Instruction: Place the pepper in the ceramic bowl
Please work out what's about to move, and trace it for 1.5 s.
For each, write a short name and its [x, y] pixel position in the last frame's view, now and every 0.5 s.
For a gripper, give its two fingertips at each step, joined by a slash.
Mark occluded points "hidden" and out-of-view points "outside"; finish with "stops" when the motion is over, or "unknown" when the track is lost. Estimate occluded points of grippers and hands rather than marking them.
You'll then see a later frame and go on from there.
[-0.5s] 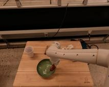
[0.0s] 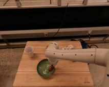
dark red pepper: [52, 68] [50, 68] [49, 68] [49, 68]
robot's right gripper: [54, 67]/[53, 66] [53, 67]/[52, 66] [52, 67]/[51, 66] [54, 69]/[48, 65]

